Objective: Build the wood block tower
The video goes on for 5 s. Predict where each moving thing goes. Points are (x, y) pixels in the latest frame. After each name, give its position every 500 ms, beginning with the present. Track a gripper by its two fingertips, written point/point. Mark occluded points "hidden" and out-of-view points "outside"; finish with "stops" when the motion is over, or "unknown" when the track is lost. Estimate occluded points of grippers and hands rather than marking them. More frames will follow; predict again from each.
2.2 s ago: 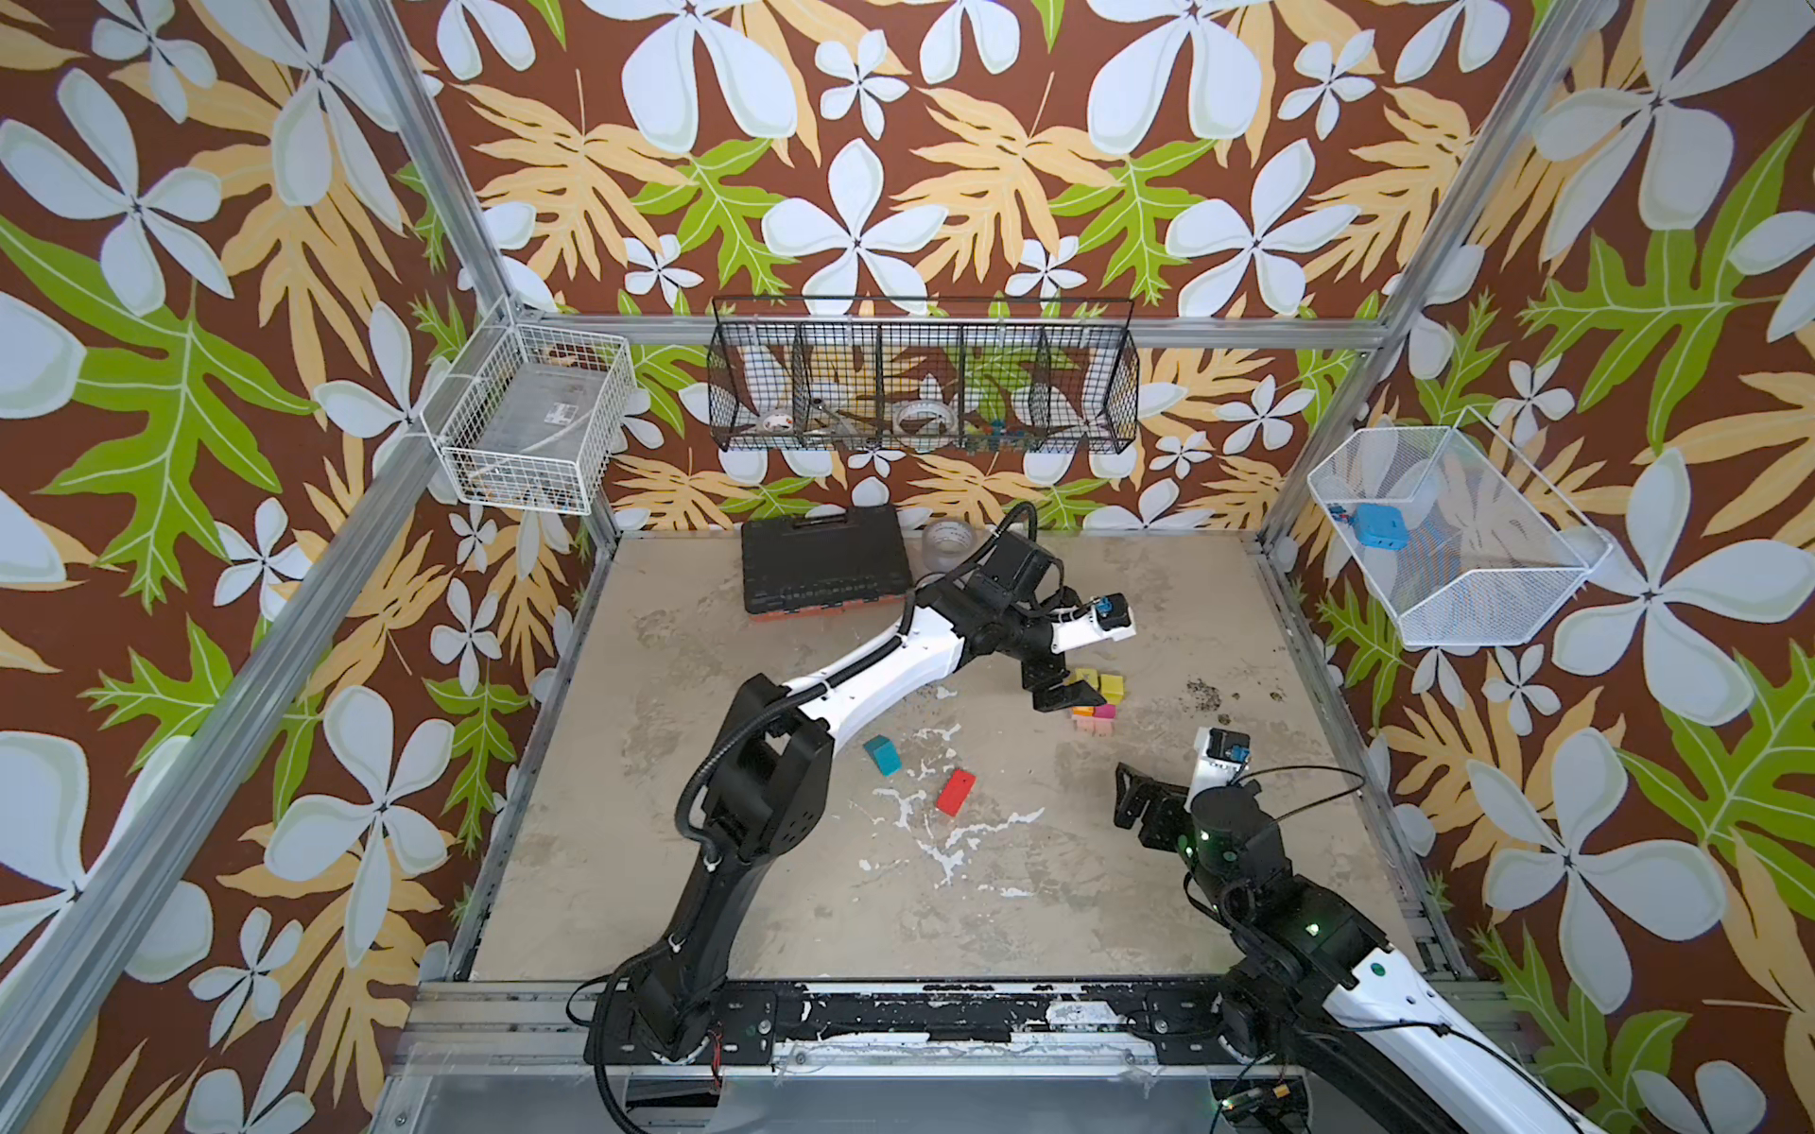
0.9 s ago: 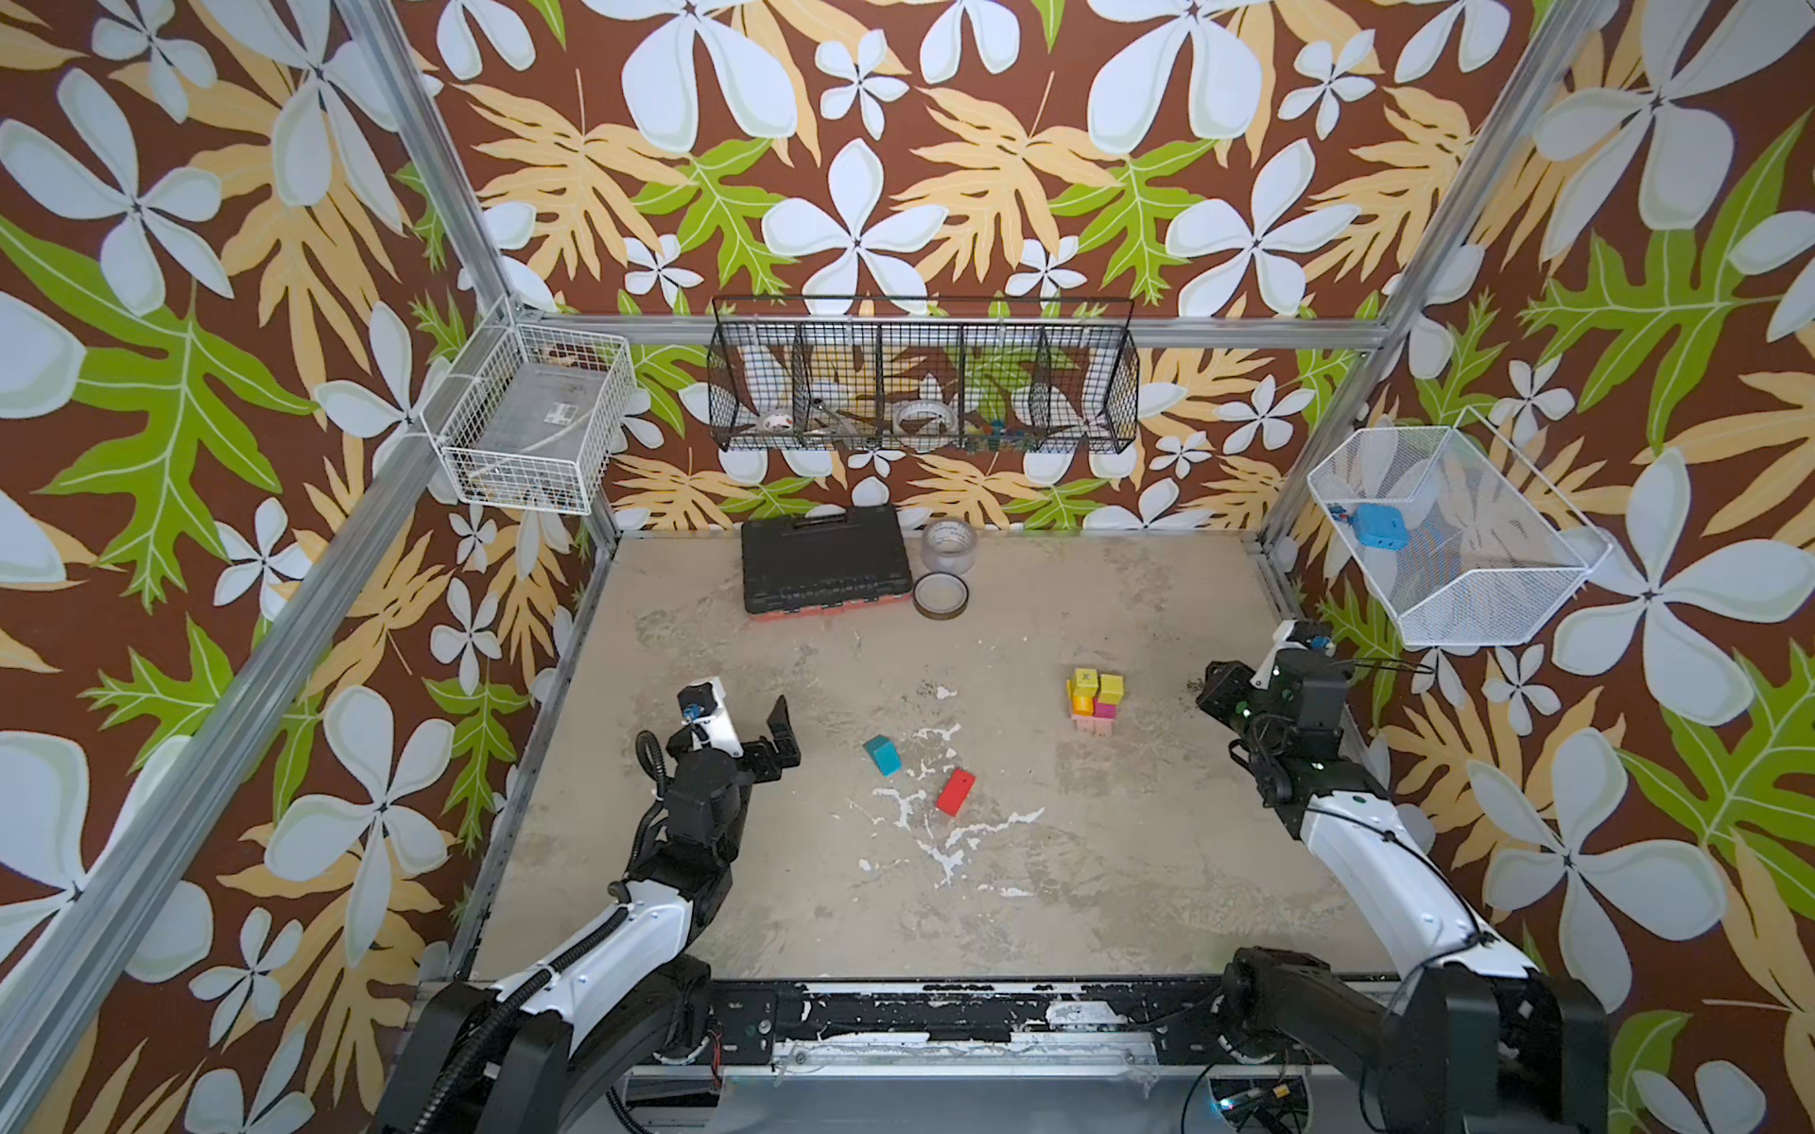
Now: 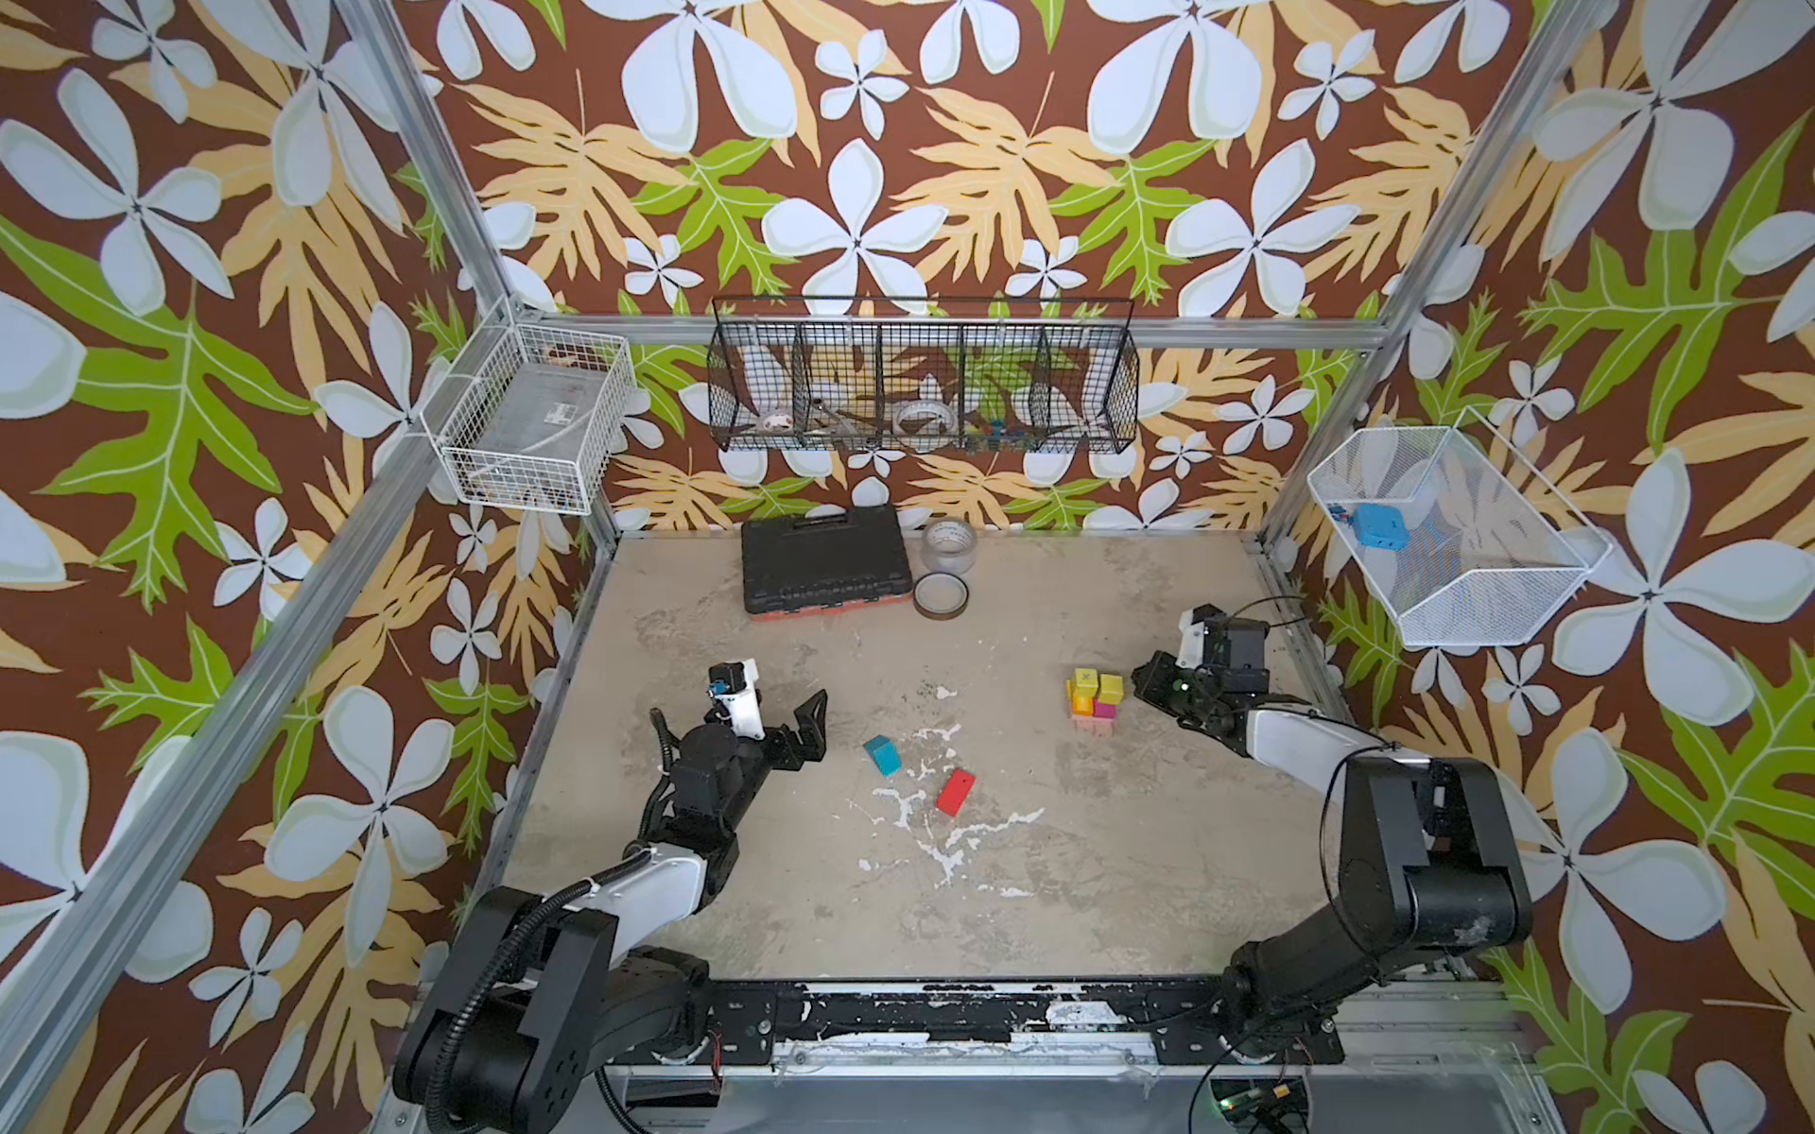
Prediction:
robot's right gripper: (1133, 673)/(1139, 676) (1132, 678)/(1138, 681) (1121, 678)/(1127, 681) (1117, 676)/(1122, 678) (1127, 648)/(1164, 663) (965, 747)/(1027, 733) (922, 772)/(980, 754) (917, 789)/(961, 771) (914, 811)/(958, 789) (921, 813)/(959, 794) (931, 801)/(964, 787)

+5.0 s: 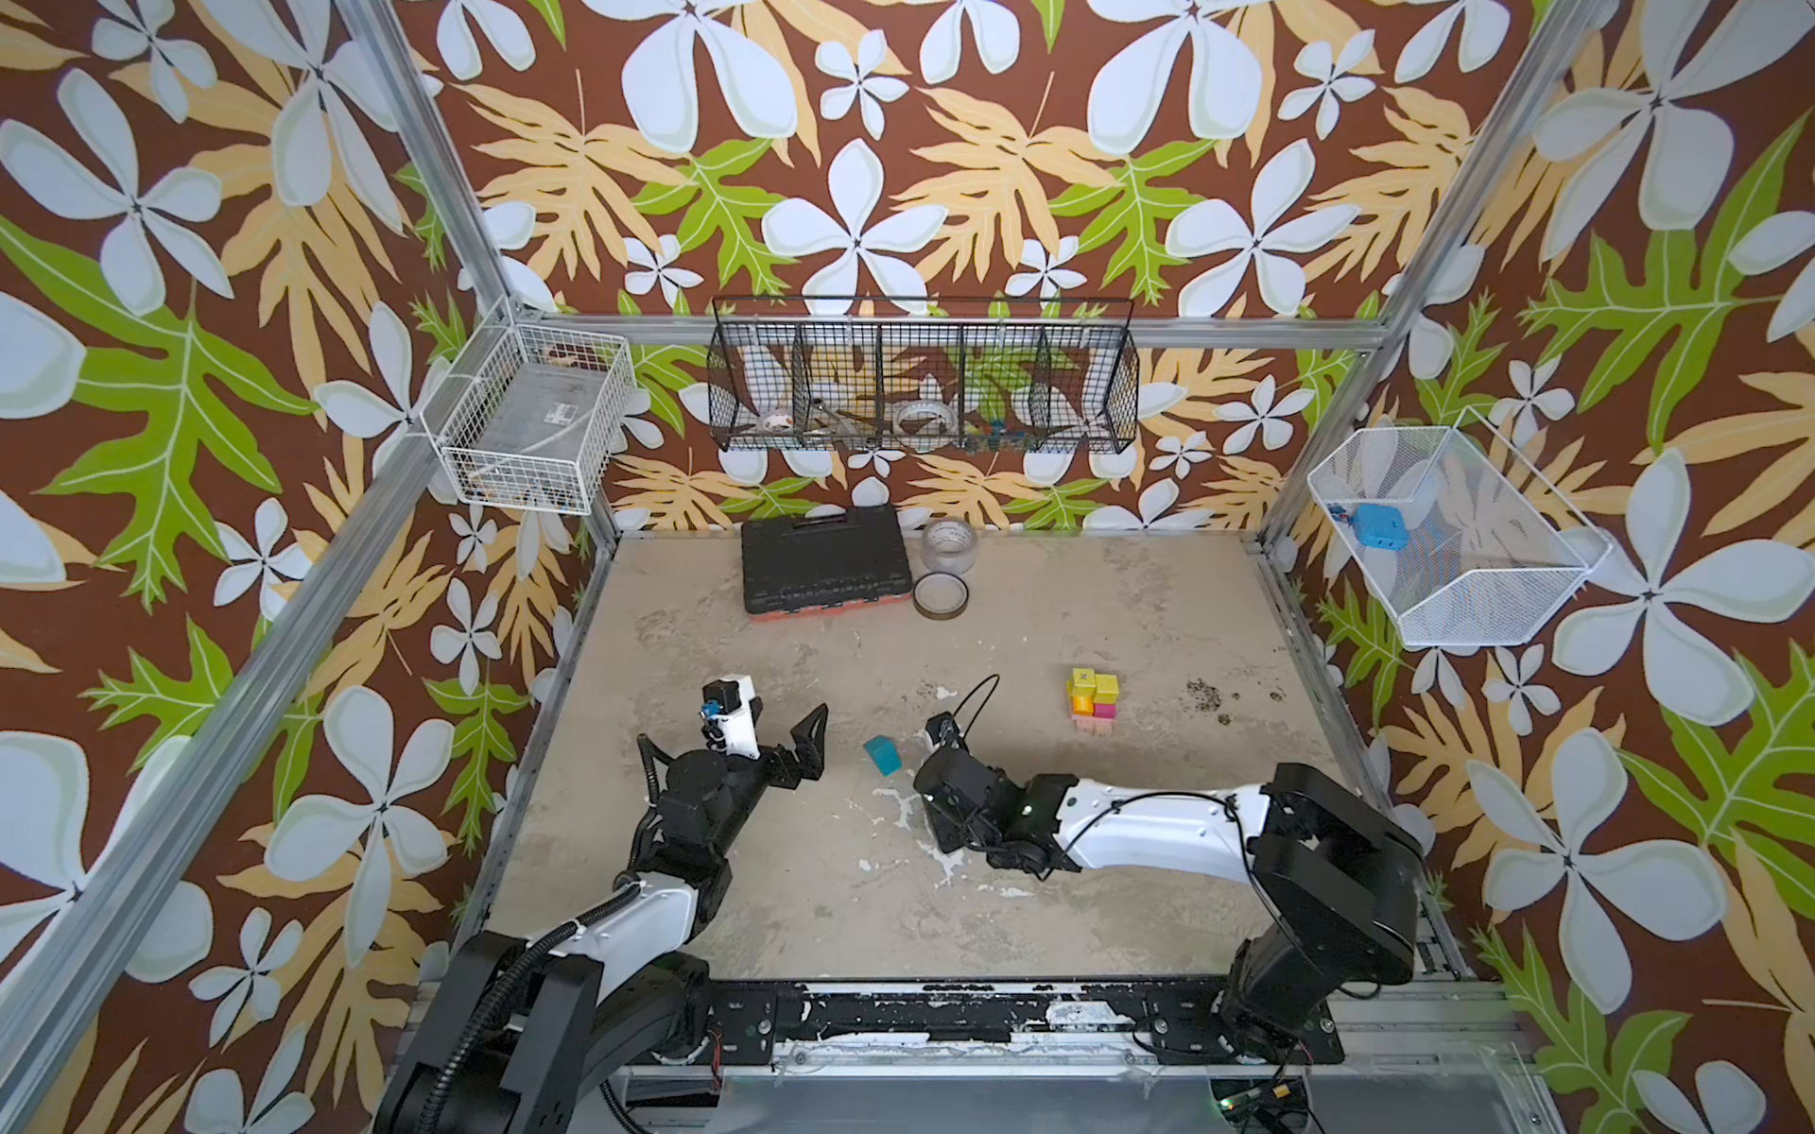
robot's right gripper: (931, 801)/(964, 787) (1013, 729)/(1051, 725) (1101, 676)/(1140, 685) (1114, 673)/(1151, 683) (1106, 675)/(1143, 684) (1096, 671)/(1133, 679) (1086, 671)/(1123, 677) (1080, 672)/(1116, 677) stops

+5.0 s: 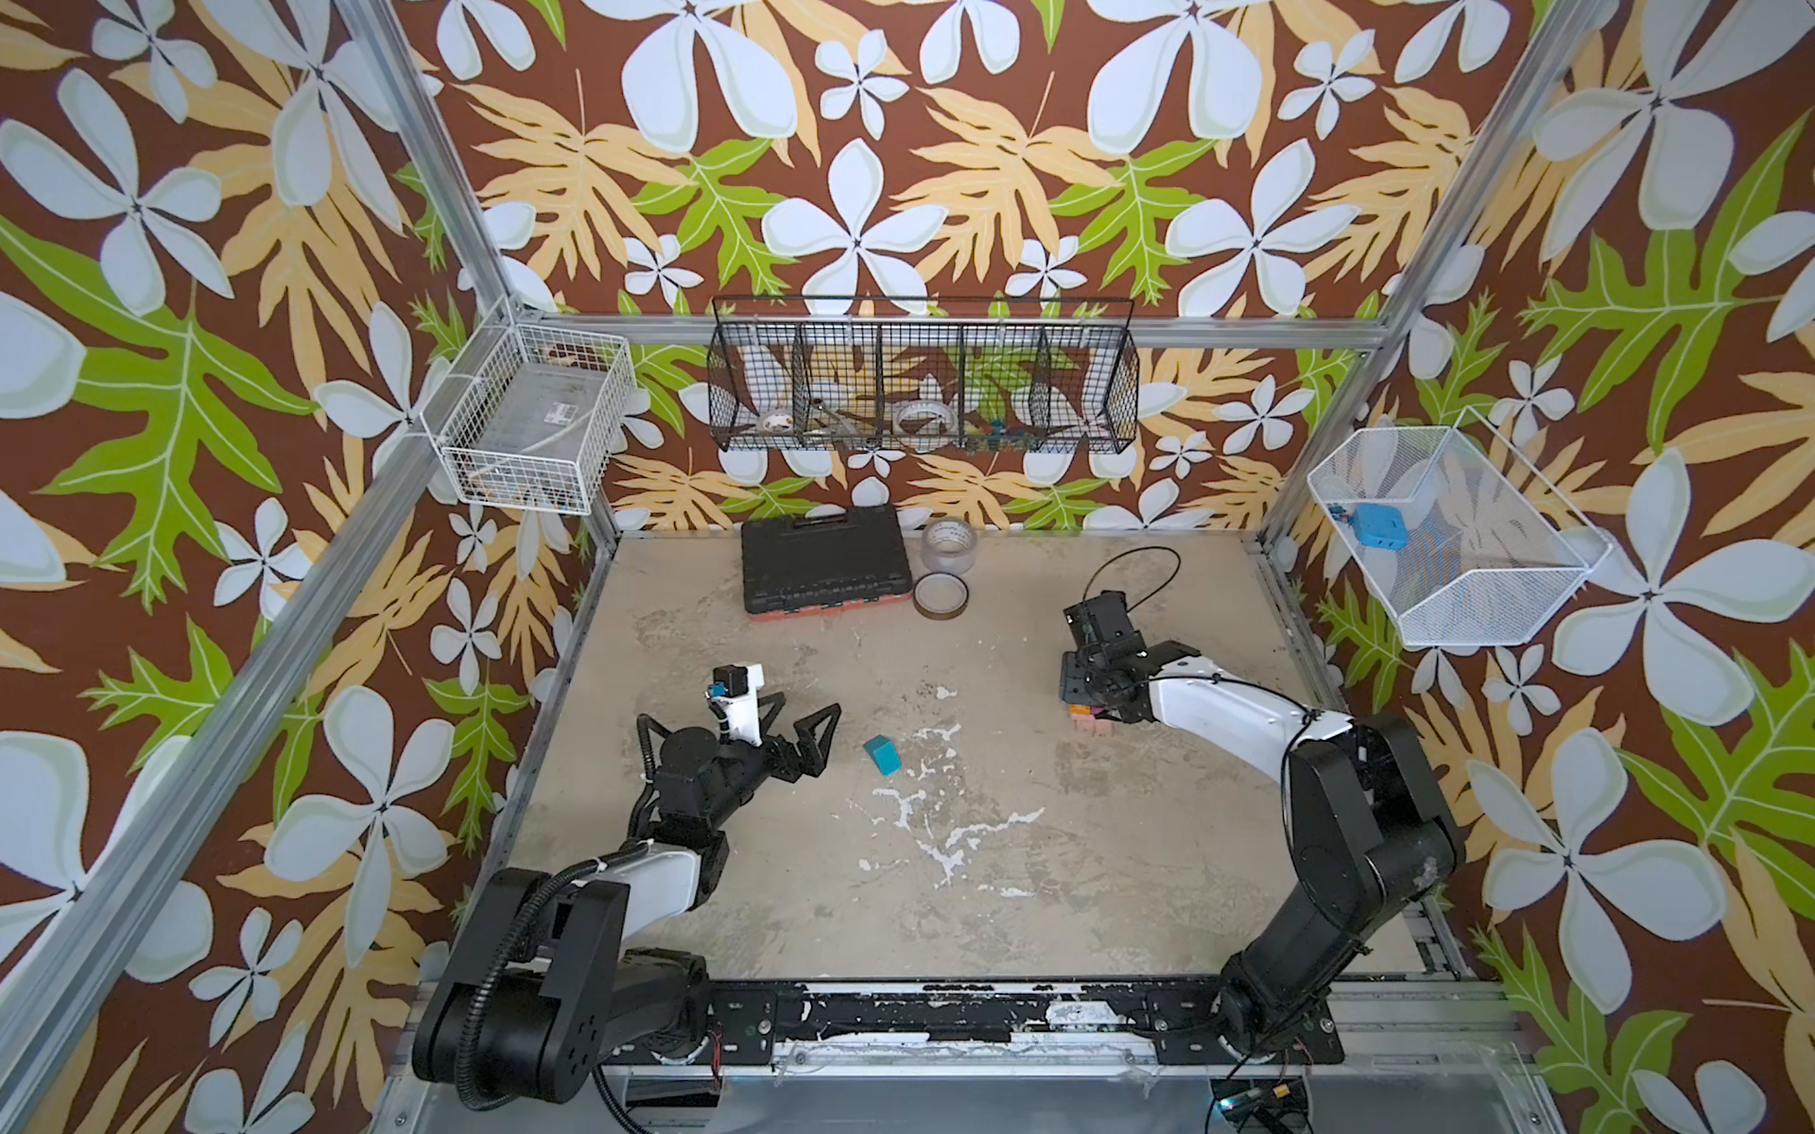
robot's left gripper: (784, 697)/(837, 708) (784, 696)/(837, 708) (784, 696)/(837, 708) (784, 697)/(837, 708) (784, 697)/(838, 709) (784, 697)/(837, 709) (756, 701)/(814, 705) stops
robot's right gripper: (1073, 678)/(1120, 682) (1067, 687)/(1131, 693) (1068, 697)/(1129, 700) (1070, 697)/(1128, 700) (1072, 697)/(1130, 700) (1050, 671)/(1122, 673) (916, 711)/(982, 694) (860, 743)/(915, 720) (860, 752)/(895, 735) (869, 752)/(889, 741) (892, 719)/(910, 711)

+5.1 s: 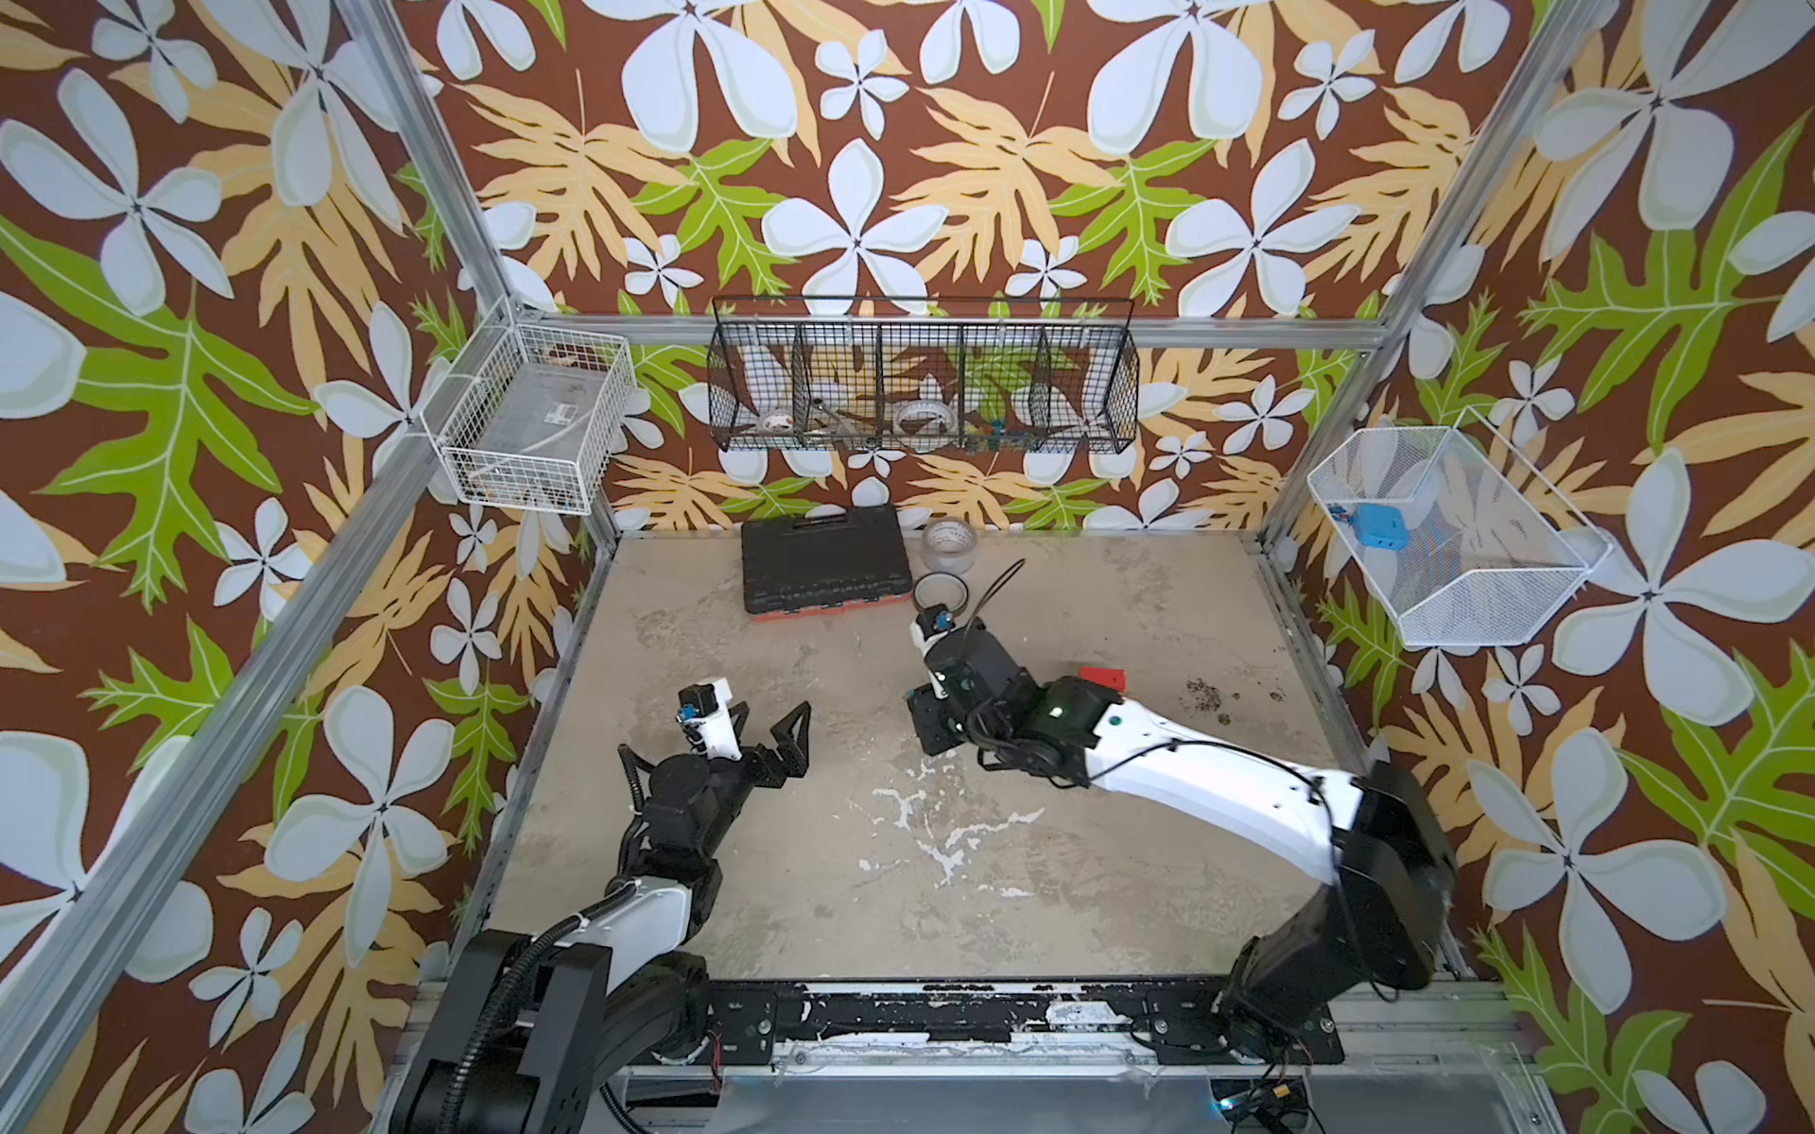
red rectangular block: (1100, 678) hidden hidden (1100, 678) (1100, 678) (1100, 678) (1100, 679) (1100, 682) (1091, 727) (1077, 760) (1075, 782)
teal block: hidden (1041, 615) hidden (1098, 669) stops
robot's right gripper: (912, 702)/(930, 695) (1026, 624)/(1047, 613) (1027, 634)/(1038, 610) (1083, 667)/(1083, 647) (1095, 685)/(1092, 666) (1095, 681)/(1092, 664) (1094, 682)/(1091, 665) (1093, 686)/(1091, 669) (1095, 689)/(1092, 669) (1096, 686)/(1094, 666) (1091, 676)/(1089, 660)

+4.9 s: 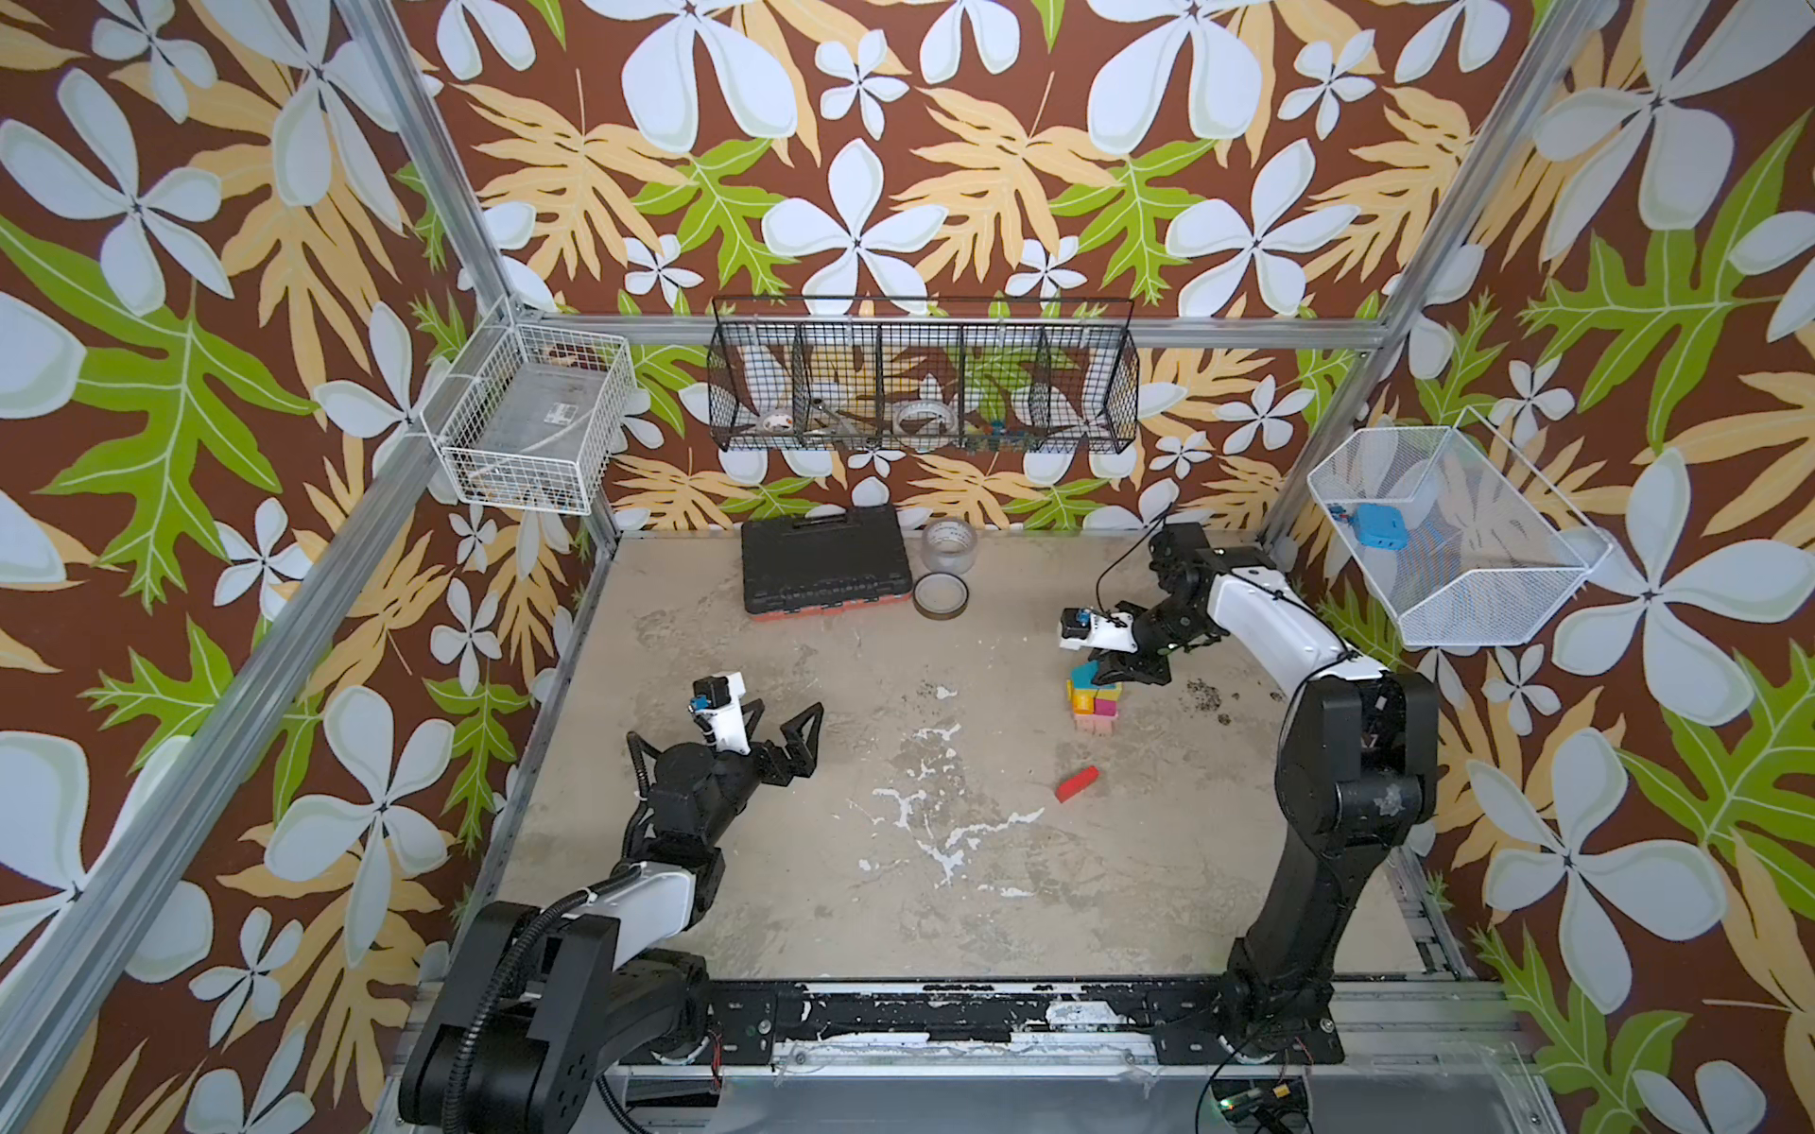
teal block: (1086, 672) (1052, 702) (1012, 741) (1004, 748) (1004, 748) (1004, 748) (1004, 748) (1004, 748) hidden hidden (1004, 748)
robot's right gripper: (1094, 680)/(1092, 665) (1026, 705)/(1022, 689) (1008, 758)/(1001, 735) (1047, 772)/(1037, 732) (1083, 827)/(1073, 792) (1073, 807)/(1066, 779) (1074, 793)/(1066, 757) (1066, 784)/(1065, 779) (1001, 798)/(1001, 794) (995, 822)/(995, 801) (991, 818)/(997, 769)

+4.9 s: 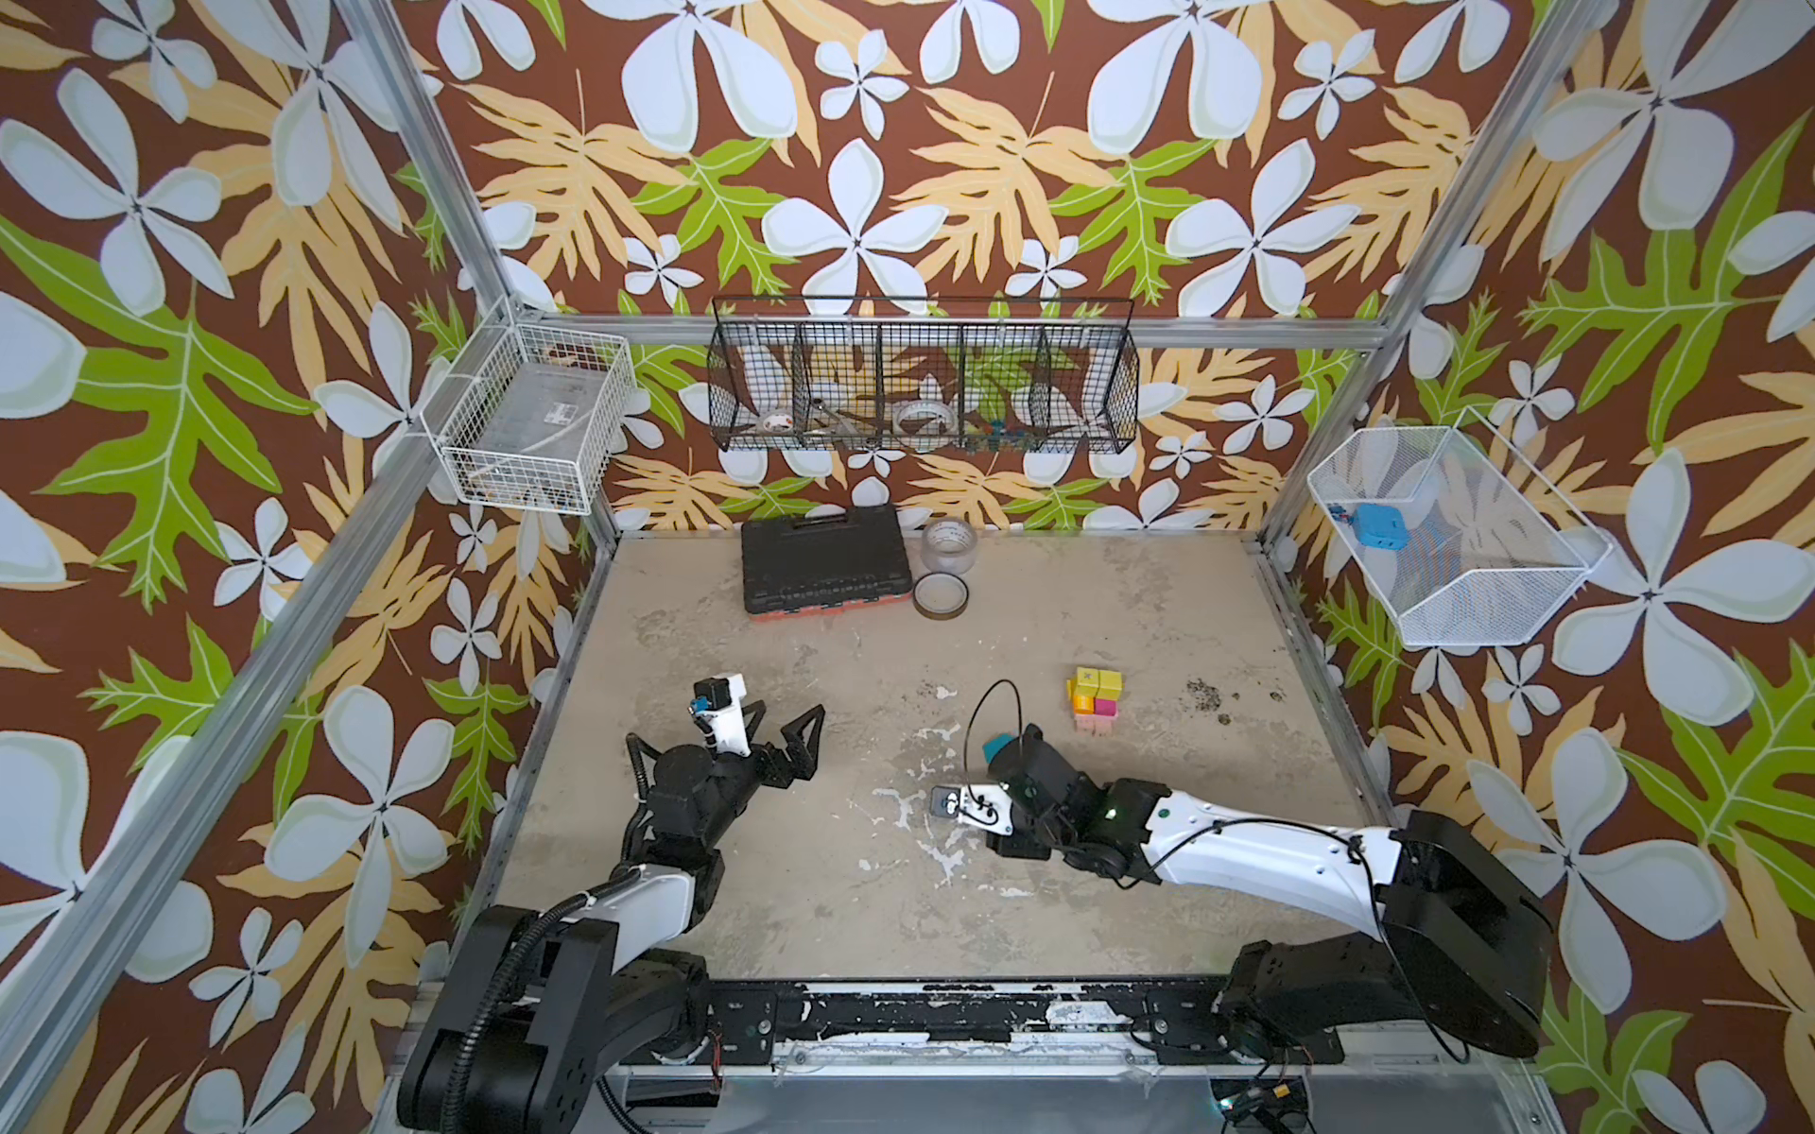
red rectangular block: hidden hidden (981, 803) (1006, 727) (1085, 652) (1097, 649) (1096, 656) stops
robot's right gripper: (987, 819)/(991, 778) (993, 829)/(997, 784) (987, 825)/(987, 801) (1004, 755)/(1004, 740) (1093, 656)/(1093, 640) (1100, 660)/(1099, 646) (1100, 671)/(1099, 658) (1089, 680)/(1089, 667) stops

